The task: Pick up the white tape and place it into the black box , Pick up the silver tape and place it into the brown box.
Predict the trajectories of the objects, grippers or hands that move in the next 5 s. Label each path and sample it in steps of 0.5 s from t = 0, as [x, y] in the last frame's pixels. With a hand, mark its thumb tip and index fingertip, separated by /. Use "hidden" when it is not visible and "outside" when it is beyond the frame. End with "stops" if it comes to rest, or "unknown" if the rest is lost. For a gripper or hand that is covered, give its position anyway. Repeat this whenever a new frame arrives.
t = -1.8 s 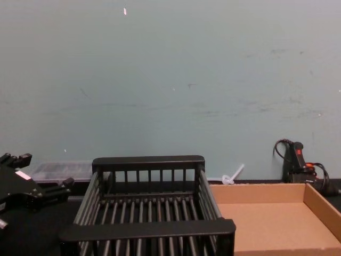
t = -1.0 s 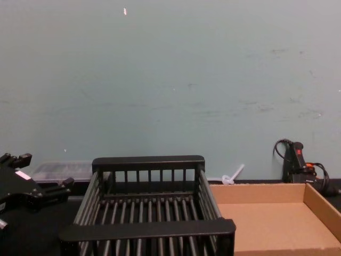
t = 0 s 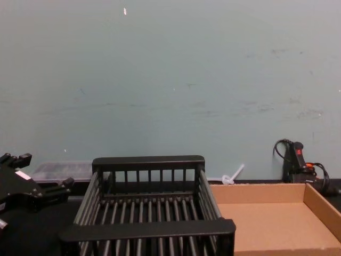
white tape roll: hidden hidden hidden [336, 255] [310, 234] [285, 213] [259, 192] [229, 184] [198, 176] [189, 183] [195, 200]
right robot hand: outside outside outside outside outside outside [273, 177]/[279, 172] [242, 168]/[249, 163] [212, 159]/[218, 154] [196, 157]/[208, 149] [192, 159]/[211, 147]

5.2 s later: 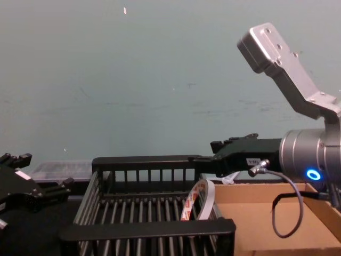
right robot hand: [190, 159]/[213, 146] [191, 157]/[222, 140] [208, 168]/[242, 149] [247, 196]/[276, 181] [285, 225]/[311, 214] [314, 245]/[334, 239] [326, 254]/[340, 255] outside outside outside outside

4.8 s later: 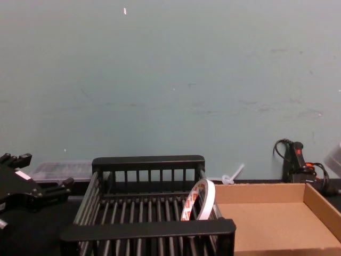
silver tape roll: hidden hidden hidden hidden hidden [286, 195] [285, 204] [289, 215] [296, 226] stops
right robot hand: outside outside outside outside outside [287, 183]/[296, 175] [286, 183]/[296, 174] [281, 185]/[295, 173] [275, 184]/[298, 169] [280, 166]/[314, 151] [291, 167]/[327, 157]

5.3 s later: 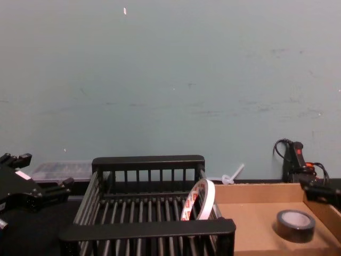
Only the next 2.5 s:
right robot hand: [303, 186]/[331, 184] [308, 193]/[336, 189] [310, 197]/[339, 192] stops

